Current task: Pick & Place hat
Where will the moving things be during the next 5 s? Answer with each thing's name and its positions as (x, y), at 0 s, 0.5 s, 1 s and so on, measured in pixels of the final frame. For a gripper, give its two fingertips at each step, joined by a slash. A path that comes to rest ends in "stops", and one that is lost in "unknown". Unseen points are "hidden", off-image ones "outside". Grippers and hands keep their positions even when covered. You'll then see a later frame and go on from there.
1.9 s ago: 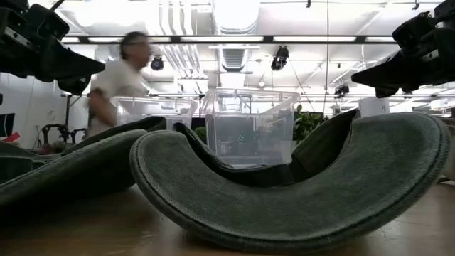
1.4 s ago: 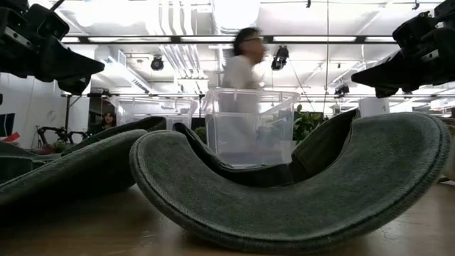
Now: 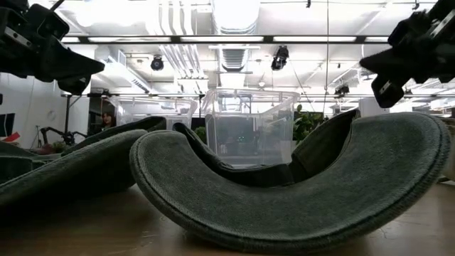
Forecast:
tan baseball cap: (416, 151) (416, 151) (416, 151) (416, 151) (416, 151) (416, 151) (416, 151) (416, 151) (413, 149) (387, 115) (345, 46)
robot's right gripper: (362, 62)/(362, 62) (370, 58)/(370, 59) (366, 61)/(364, 70) (389, 92)/(397, 101) outside outside outside outside (453, 155)/(454, 156) (442, 100)/(443, 100) (418, 30)/(418, 30)

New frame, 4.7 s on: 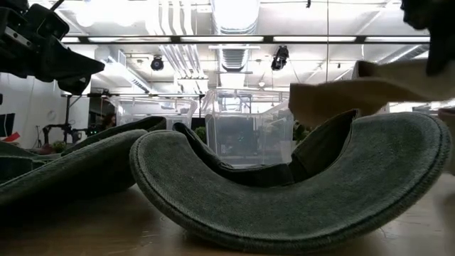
tan baseball cap: (371, 94) (327, 14) (290, 4) (251, 26) (240, 57) (235, 91) (242, 125) (247, 144) stops
robot's right gripper: (436, 75)/(436, 75) (384, 8)/(385, 9) outside (282, 24)/(282, 24) (264, 84)/(265, 84) (262, 95)/(264, 96) (259, 80)/(272, 90) (274, 27)/(285, 44) outside/(298, 16) outside outside

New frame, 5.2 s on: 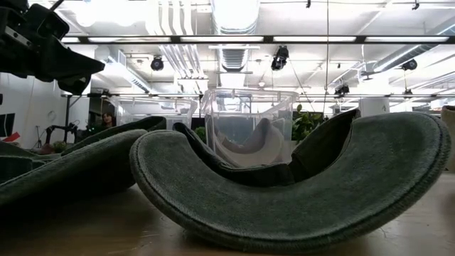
tan baseball cap: (451, 139) (451, 139) (451, 139) (451, 141) (451, 144) (422, 127) (348, 82) (282, 37) (255, 38) (238, 50) (227, 65)
dark green baseball cap: (290, 183) (290, 183) (290, 183) (290, 183) (290, 183) (260, 165) (184, 118) (170, 112) (178, 132) (186, 156) (193, 175)
dark green baseball cap: (68, 168) (68, 168) (68, 168) (68, 168) (68, 168) (66, 168) (63, 169) (61, 169) (60, 164) (60, 156) (60, 151)
robot's right gripper: outside outside outside outside outside outside outside (328, 22)/(328, 21) outside (249, 38)/(249, 38) (238, 59)/(237, 58)

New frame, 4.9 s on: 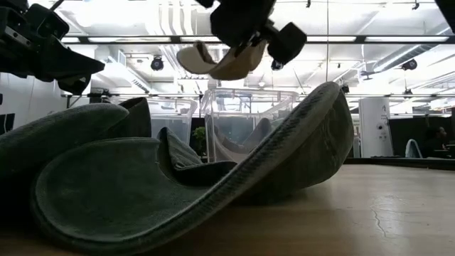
tan baseball cap: (224, 60) (239, 85) (244, 107) stops
dark green baseball cap: (193, 175) (193, 175) (193, 175) (193, 175) (193, 175) (193, 175) (193, 175) (193, 175) (193, 175) (180, 174) (125, 173)
dark green baseball cap: (60, 151) (60, 151) (60, 151) (60, 151) (60, 151) (60, 151) (60, 151) (60, 151) (60, 151) (58, 141) (49, 106)
robot's right gripper: (237, 55)/(236, 55) (243, 71)/(238, 67) (263, 52)/(253, 36) (264, 7)/outside (267, 21)/(268, 16) (272, 33)/(271, 26) (276, 34)/(275, 31) outside/(299, 21) outside/(351, 20) (268, 66)/(337, 111) (248, 152)/(272, 161)

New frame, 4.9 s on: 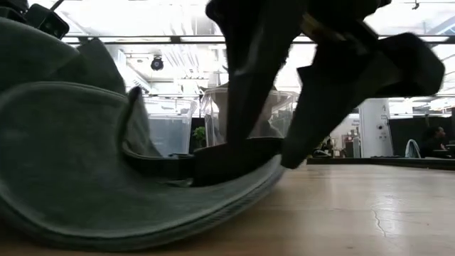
dark green baseball cap: (127, 172) (121, 174) (121, 174) (121, 174) (108, 172) (120, 132) (167, 40) (178, 4) (164, 15) (163, 19) (171, 16)
dark green baseball cap: (50, 103) (44, 115) (44, 115) (44, 115) (34, 120) (29, 128) (35, 141) (37, 146) stops
robot's right gripper: (241, 146)/(285, 164) (297, 130)/(297, 130) (309, 141)/(324, 148) (249, 146)/(288, 164) (214, 178)/(238, 191) (232, 129)/(233, 129) outside outside (197, 18)/(198, 19) (209, 43)/(209, 43) (224, 23)/(224, 24)

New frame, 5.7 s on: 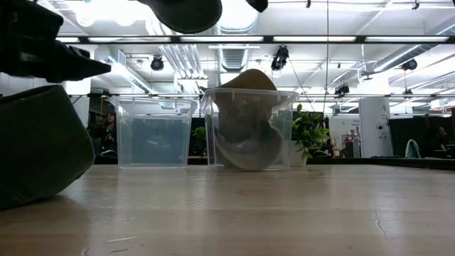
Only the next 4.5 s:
dark green baseball cap: (182, 11) (177, 9) (173, 9) (168, 10) (155, 9) (153, 8) (151, 11) (144, 26) (134, 47) (141, 75)
robot's left gripper: (105, 72)/(105, 72) (107, 52)/(107, 52) (109, 39)/(109, 38) (107, 18)/(101, 4) (118, 18)/(117, 9) (124, 14)/(124, 7) (124, 17)/(124, 16) (119, 33)/(119, 32) (115, 53)/(115, 53) (120, 77)/(120, 77)

